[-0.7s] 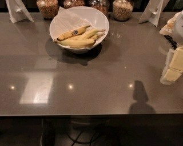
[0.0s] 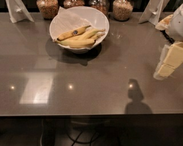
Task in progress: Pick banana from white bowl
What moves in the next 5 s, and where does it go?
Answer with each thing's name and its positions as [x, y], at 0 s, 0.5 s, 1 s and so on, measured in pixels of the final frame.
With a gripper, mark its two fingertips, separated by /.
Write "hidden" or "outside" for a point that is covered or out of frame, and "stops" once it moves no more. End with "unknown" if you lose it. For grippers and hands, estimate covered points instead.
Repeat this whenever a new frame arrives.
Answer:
robot gripper: [157, 77]/[156, 27] [140, 66]/[143, 17] [122, 56]/[130, 7] [107, 50]/[114, 4] [105, 50]/[109, 3] [101, 51]/[100, 2] [96, 54]/[91, 7] [90, 51]/[86, 25] [87, 48]/[84, 34] [85, 46]/[83, 37] [87, 51]/[83, 32]

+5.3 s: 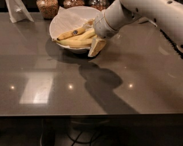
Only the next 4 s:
yellow banana: [74, 42] [74, 42] [74, 42] [74, 42] [74, 42] [75, 42] [80, 40] [88, 37] [98, 35]
robot gripper: [90, 56]/[83, 27] [90, 53]/[85, 30] [91, 50]/[87, 33] [91, 47]/[89, 35] [90, 46]/[89, 35] [90, 44]/[89, 34] [92, 38]/[92, 30] [97, 32]/[98, 24] [104, 26]/[106, 17]

